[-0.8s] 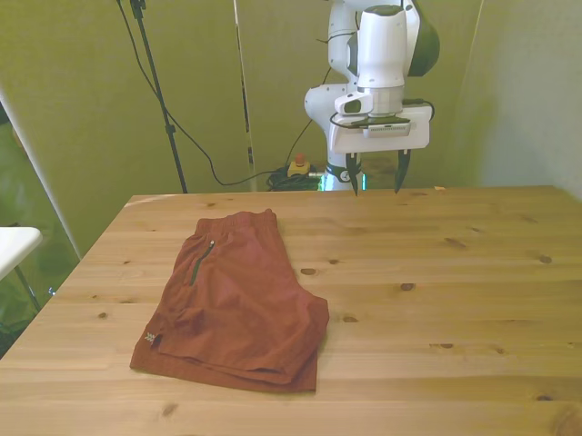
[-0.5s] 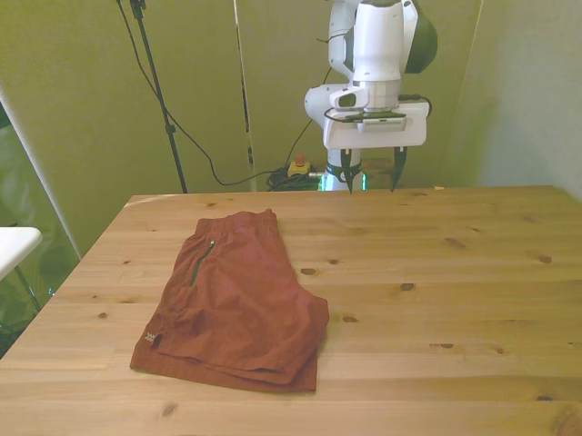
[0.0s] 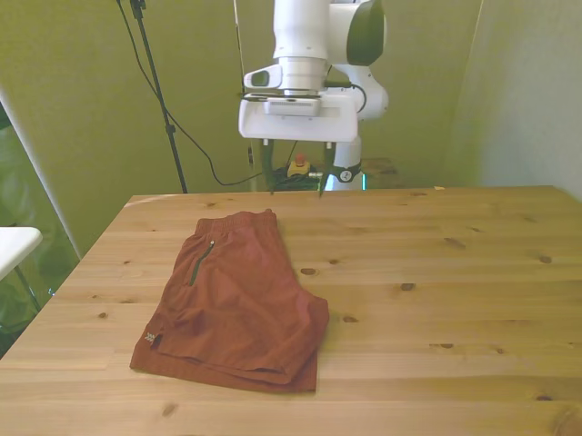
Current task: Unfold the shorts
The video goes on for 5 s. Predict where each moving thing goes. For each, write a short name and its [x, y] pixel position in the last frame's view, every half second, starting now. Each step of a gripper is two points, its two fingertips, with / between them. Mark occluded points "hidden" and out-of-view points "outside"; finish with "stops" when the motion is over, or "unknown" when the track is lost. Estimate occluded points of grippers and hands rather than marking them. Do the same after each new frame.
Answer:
rust-red shorts: [236, 312] [236, 312] [236, 312] [236, 312] [236, 312] [236, 312] [236, 311] [242, 311] [257, 312] [287, 318] [290, 319]
gripper: [269, 191]/[313, 195] [202, 216]/[245, 226] [155, 273]/[189, 289] [155, 306]/[188, 323] [162, 310]/[192, 325] [168, 314]/[185, 322] [173, 306]/[175, 306] [250, 271]/[250, 271] [398, 274]/[398, 274] [449, 293]/[449, 293] [454, 282]/[459, 282]

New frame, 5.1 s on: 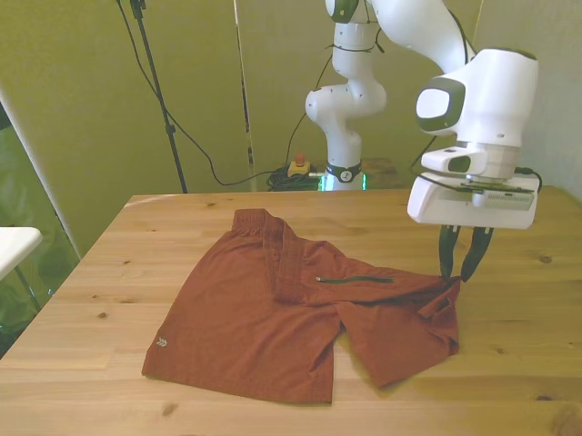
rust-red shorts: [290, 319] [291, 318] [291, 318] [291, 318] [291, 318] [291, 318] [292, 318] [293, 317] [290, 317] [294, 308] [309, 299]
gripper: [448, 273]/[461, 273] [360, 215]/[393, 218] [275, 219]/[321, 221] [267, 254]/[311, 247] [253, 290]/[296, 278] [265, 300]/[306, 287] [268, 299]/[302, 288] [277, 295]/[292, 290] [282, 278]/[283, 278] [344, 239]/[344, 239] [382, 217]/[382, 217]

